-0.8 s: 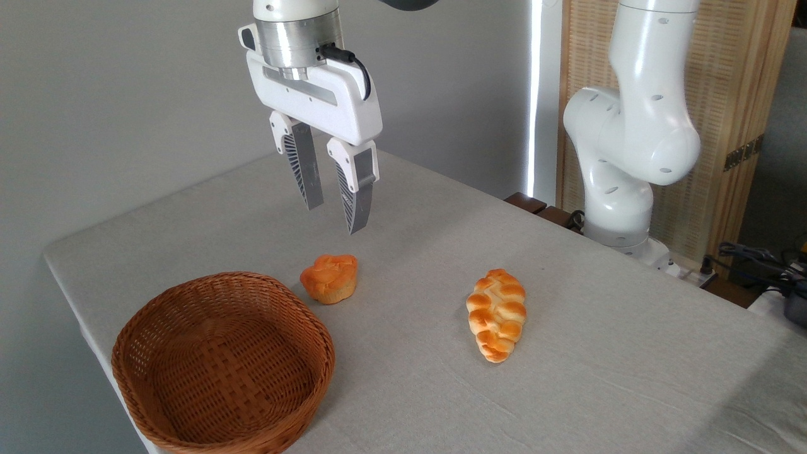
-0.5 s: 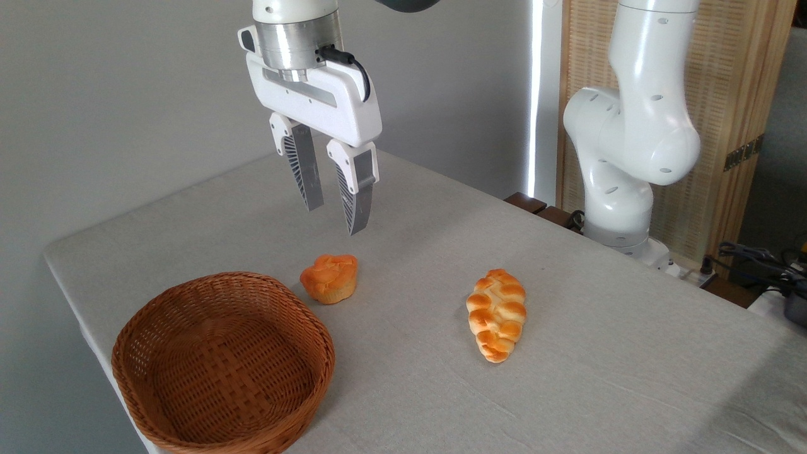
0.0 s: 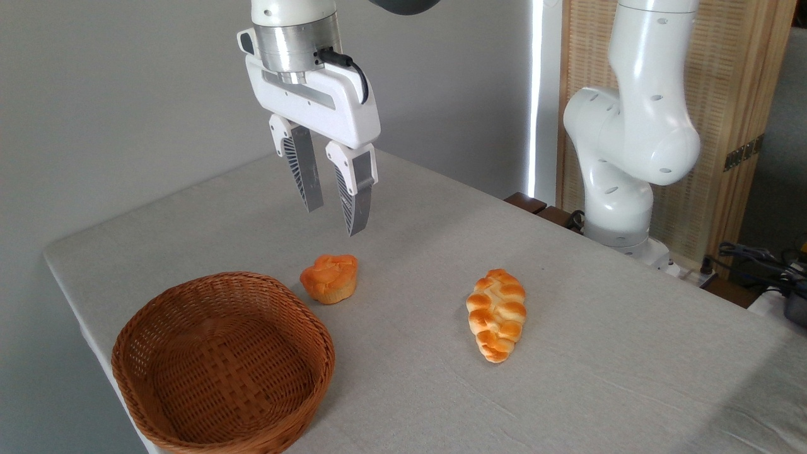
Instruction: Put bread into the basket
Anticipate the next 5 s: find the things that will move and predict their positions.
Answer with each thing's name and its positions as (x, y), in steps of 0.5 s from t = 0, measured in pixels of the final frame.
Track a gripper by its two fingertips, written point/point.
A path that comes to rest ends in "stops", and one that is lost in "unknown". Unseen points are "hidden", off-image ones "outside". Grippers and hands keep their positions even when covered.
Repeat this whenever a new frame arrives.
small round bread roll: (330, 279) (330, 279) (330, 279) (330, 279) (330, 279) (330, 280) (329, 281) (319, 279) (268, 270) (211, 271) (194, 362)
robot gripper: (315, 209)/(357, 233) (339, 221)/(375, 245) (333, 238)/(366, 263) (327, 255)/(357, 282) (320, 272)/(348, 300) (320, 271)/(347, 299) (320, 271)/(344, 296) (313, 273)/(329, 288) (263, 262)/(277, 276) (206, 262)/(218, 277) (192, 272)/(217, 309)

